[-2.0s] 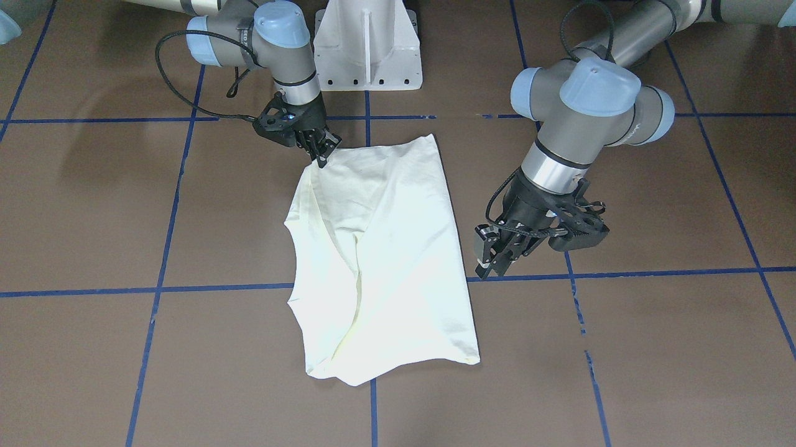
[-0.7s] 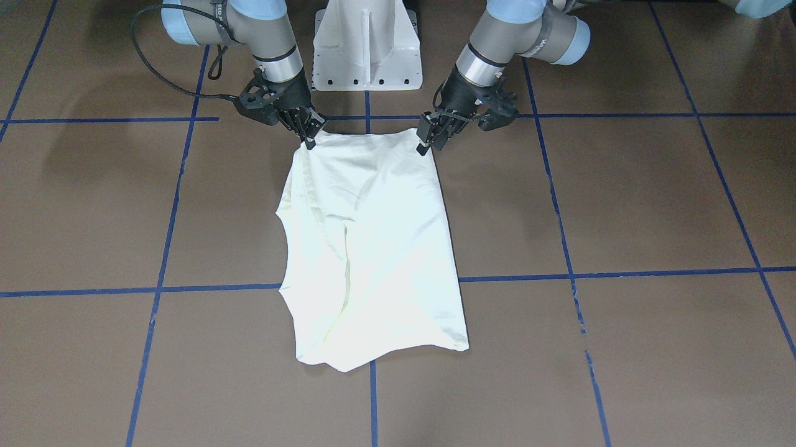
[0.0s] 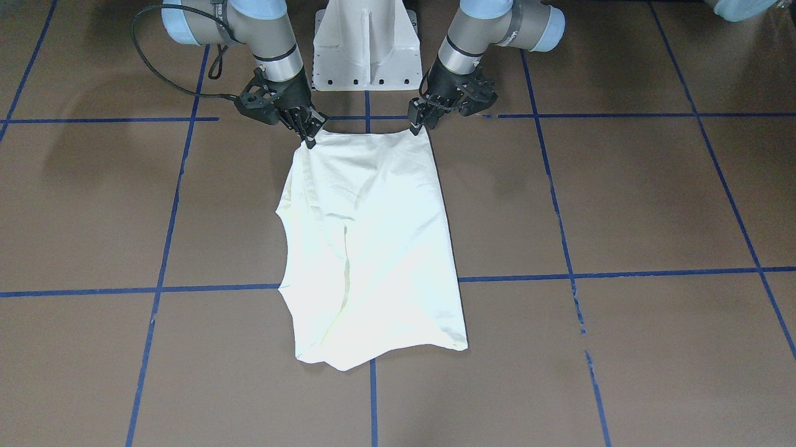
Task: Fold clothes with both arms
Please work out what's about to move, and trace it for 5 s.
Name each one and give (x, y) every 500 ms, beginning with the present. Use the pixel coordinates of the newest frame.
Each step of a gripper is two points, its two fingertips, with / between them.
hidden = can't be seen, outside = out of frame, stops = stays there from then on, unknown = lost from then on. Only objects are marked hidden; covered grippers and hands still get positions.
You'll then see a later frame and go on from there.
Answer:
white t-shirt: (369, 251) (369, 250) (369, 250) (368, 241) (365, 230) (364, 222) (368, 230) (373, 239) stops
robot's left gripper: (428, 129)/(413, 135) (429, 130)/(416, 135) (423, 132)/(423, 133) (421, 89)/(420, 89) (415, 79)/(415, 79) (435, 158)/(435, 158) (453, 238)/(453, 238) (463, 261)/(462, 262) (483, 238)/(475, 239) (457, 226)/(457, 226) (431, 205)/(430, 205)
robot's right gripper: (312, 148)/(311, 148) (312, 148)/(311, 147) (312, 147)/(310, 147) (305, 119)/(303, 118) (297, 119)/(296, 119) (293, 193)/(291, 192) (304, 250)/(303, 249) (314, 265)/(312, 264) (317, 268)/(316, 267) stops

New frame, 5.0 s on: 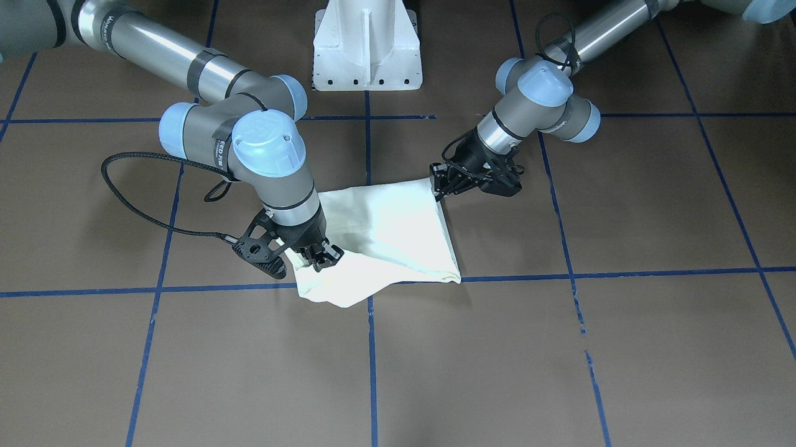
robot's left gripper: (430, 203)/(429, 203) (424, 154)/(423, 154) (417, 143)/(417, 143) (414, 204)/(414, 204) (441, 201)/(441, 201) (445, 180)/(445, 180) (518, 193)/(517, 193) (703, 198)/(703, 198) outside/(792, 180) outside/(765, 160) outside/(765, 160)
robot's right gripper: (320, 269)/(318, 268) (319, 269)/(317, 268) (307, 290)/(286, 280) (326, 279)/(282, 263) (330, 274)/(286, 259) (300, 271)/(257, 256) (191, 284)/(143, 275) outside outside outside outside

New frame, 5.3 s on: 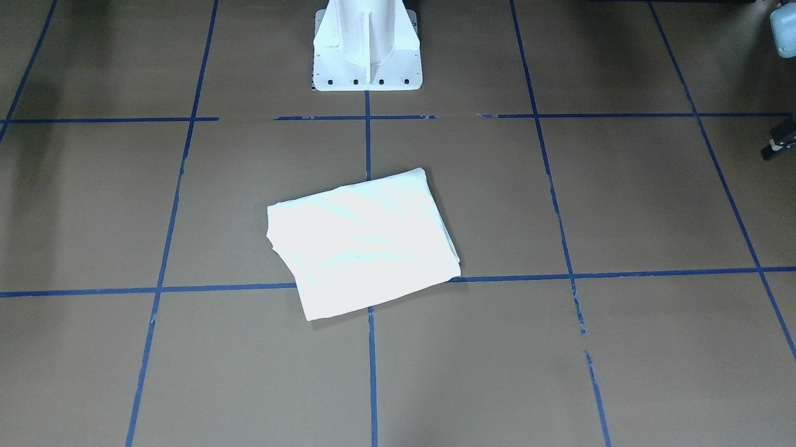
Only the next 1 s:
robot's left gripper: outside/(765, 157) outside/(773, 152) outside/(791, 151)

